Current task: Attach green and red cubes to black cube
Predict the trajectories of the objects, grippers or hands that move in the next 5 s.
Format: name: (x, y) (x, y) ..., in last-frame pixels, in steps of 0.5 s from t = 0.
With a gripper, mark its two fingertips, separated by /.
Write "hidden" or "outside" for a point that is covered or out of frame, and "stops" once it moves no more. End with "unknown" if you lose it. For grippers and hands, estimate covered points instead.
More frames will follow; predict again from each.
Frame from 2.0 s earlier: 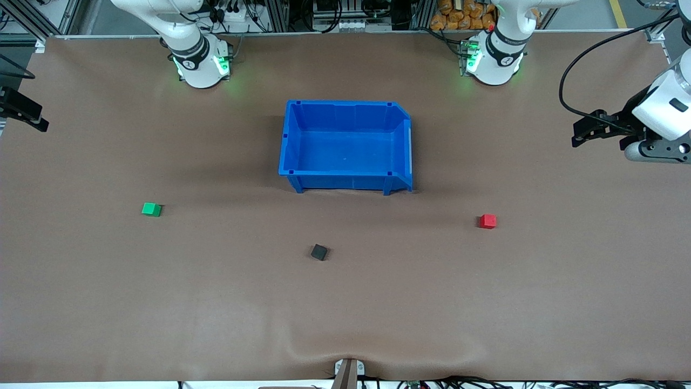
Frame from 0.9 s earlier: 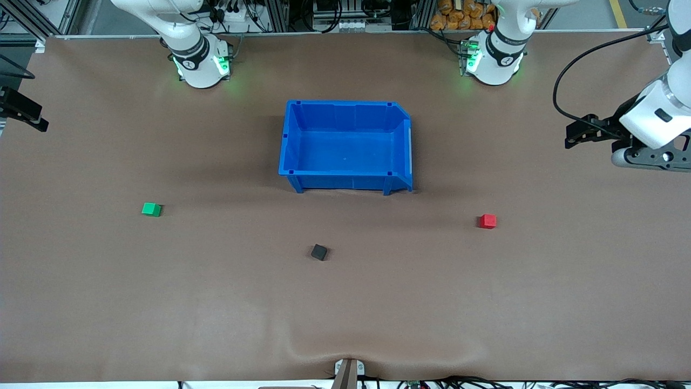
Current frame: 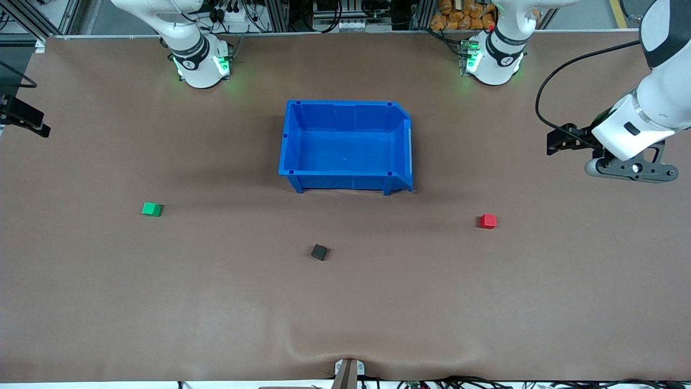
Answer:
robot's left gripper: (552, 155)/(595, 160) (546, 167)/(588, 172) (531, 185)/(571, 189) (509, 200)/(545, 203) (498, 209)/(533, 211) (491, 215)/(525, 217) (484, 222)/(516, 224) (478, 230)/(509, 231) (476, 227)/(505, 231) (474, 224)/(502, 227) (479, 226)/(494, 227)
robot's right gripper: outside/(47, 133) (7, 138)/(53, 140) (9, 140)/(55, 142) (21, 152)/(64, 154) (31, 171)/(71, 174) (46, 186)/(84, 189) (59, 198)/(95, 200) (69, 204)/(104, 206) (80, 210)/(113, 212) (96, 212)/(126, 215) (108, 212)/(137, 215)

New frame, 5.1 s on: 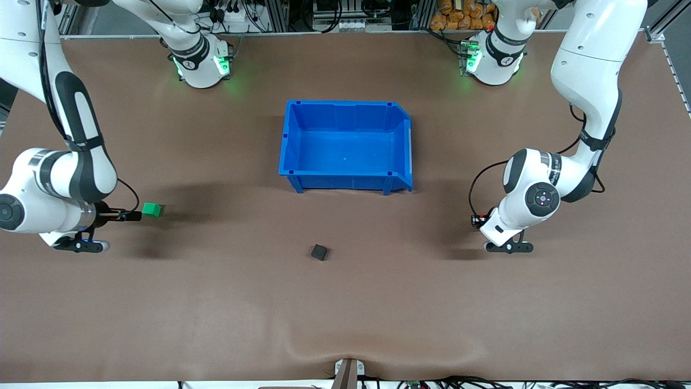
green cube: (152, 210) (152, 210) (152, 209) (151, 207) (152, 205) (153, 210) (157, 216) (173, 220) (192, 224) (215, 229) (234, 234)
red cube: (484, 220) (482, 228) (483, 234) (476, 241) (454, 249) (425, 253) (394, 252) (367, 257) (350, 259) (337, 257) (332, 258)
robot's left gripper: (480, 227)/(491, 227) (481, 235)/(493, 232) (483, 242)/(493, 236) (478, 250)/(487, 240) (458, 257)/(462, 245) (434, 262)/(435, 249) (397, 257)/(399, 244) (369, 264)/(371, 252) (353, 268)/(356, 257) (340, 265)/(343, 255) (336, 267)/(339, 258)
robot's right gripper: (111, 213)/(139, 215) (123, 214)/(151, 216) (131, 213)/(157, 215) (145, 214)/(156, 216) (145, 211)/(156, 213) (144, 215)/(156, 218) (151, 219)/(162, 224) (166, 220)/(175, 227) (185, 224)/(192, 233) (209, 227)/(214, 237) (229, 229)/(232, 241)

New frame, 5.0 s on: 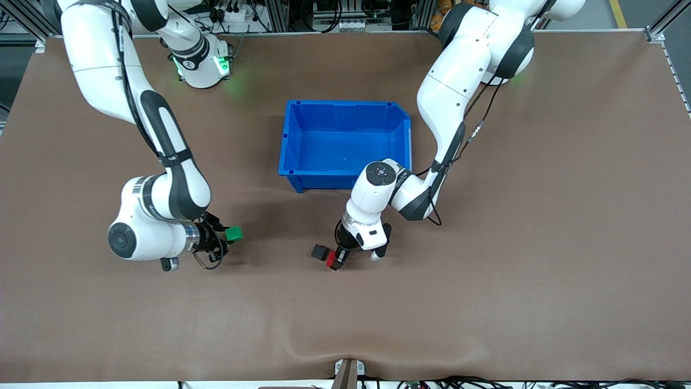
green cube: (233, 233) (250, 240) (266, 242) (282, 245) (296, 251) (304, 251) stops
robot's left gripper: (336, 267)/(339, 258) (332, 266)/(335, 257) (330, 263)/(334, 252) (330, 268)/(339, 246) (357, 279)/(365, 252) (407, 289)/(419, 260) (453, 286)/(468, 256) (479, 267)/(499, 240) (495, 251)/(517, 226) (508, 239)/(535, 218) (519, 223)/(551, 208)
robot's right gripper: (228, 229)/(232, 241) (246, 235)/(248, 246) (263, 237)/(264, 248) (279, 238)/(279, 250) (295, 244)/(294, 257) (301, 244)/(300, 256) (300, 238)/(297, 264) (285, 254)/(278, 285) (267, 264)/(258, 296) (238, 266)/(228, 300) (220, 248)/(219, 283)

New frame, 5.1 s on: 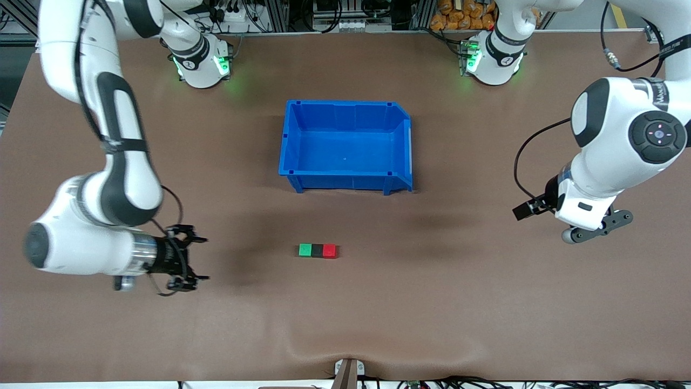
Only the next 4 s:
robot's left gripper: (522, 218)/(555, 205) (529, 200)/(566, 192) (557, 166)/(600, 163) (600, 149)/(645, 149) (586, 134)/(635, 137) (588, 123)/(636, 125) stops
robot's right gripper: (207, 242)/(208, 277) (153, 228)/(160, 263) (118, 208)/(132, 240) (81, 178)/(109, 201) (36, 156)/(76, 167) (18, 126)/(62, 135) (18, 121)/(62, 125) (22, 116)/(68, 118) (9, 118)/(57, 119)

